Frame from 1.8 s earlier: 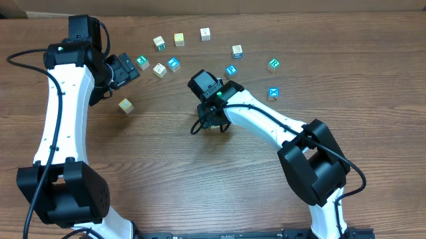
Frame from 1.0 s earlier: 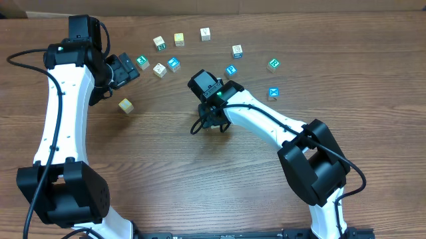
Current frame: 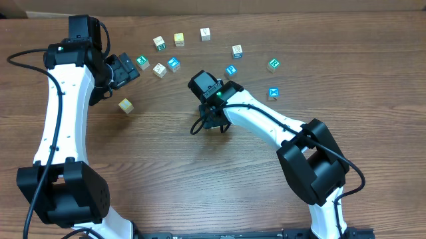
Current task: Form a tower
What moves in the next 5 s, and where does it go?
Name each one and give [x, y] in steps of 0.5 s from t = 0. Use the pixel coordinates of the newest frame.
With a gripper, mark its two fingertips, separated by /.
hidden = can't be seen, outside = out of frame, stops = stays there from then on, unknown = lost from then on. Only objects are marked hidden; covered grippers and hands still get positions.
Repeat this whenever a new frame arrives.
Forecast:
robot's right gripper: [211, 119]/[224, 116] [215, 121]/[224, 119] [216, 121]/[223, 119] [217, 121]/[224, 120] [209, 123]/[233, 120] [206, 78]/[240, 76] [261, 67]/[288, 75] [262, 91]/[283, 100] [249, 103]/[269, 112] [246, 101]/[271, 112] [246, 101]/[271, 112]

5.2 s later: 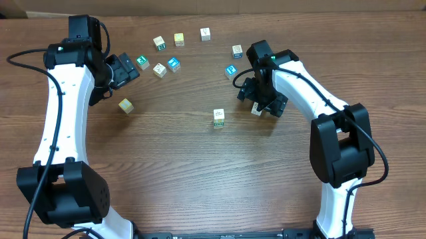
robot's right gripper: [246, 101]/[271, 112] [247, 101]/[271, 112] [248, 101]/[269, 111] [253, 104]/[264, 109] [255, 103]/[267, 108] [256, 104]/[266, 108] [256, 105]/[266, 109] [252, 105]/[264, 109] stops

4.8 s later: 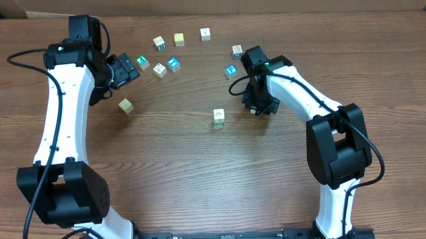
white picture block: [256, 108] [256, 108] [256, 108] [256, 108] [256, 108] [256, 108] [255, 108] [255, 108] [255, 108] [255, 109] [255, 98]

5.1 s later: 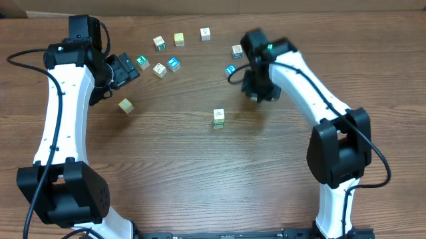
white picture block: [255, 96] [250, 87] [232, 102] [222, 107] [220, 108] [219, 108] hidden hidden hidden hidden hidden
robot's right gripper: [254, 95]/[261, 96] [246, 90]/[253, 91] [227, 105]/[234, 105] [218, 110]/[225, 109] [221, 111]/[228, 111] stops

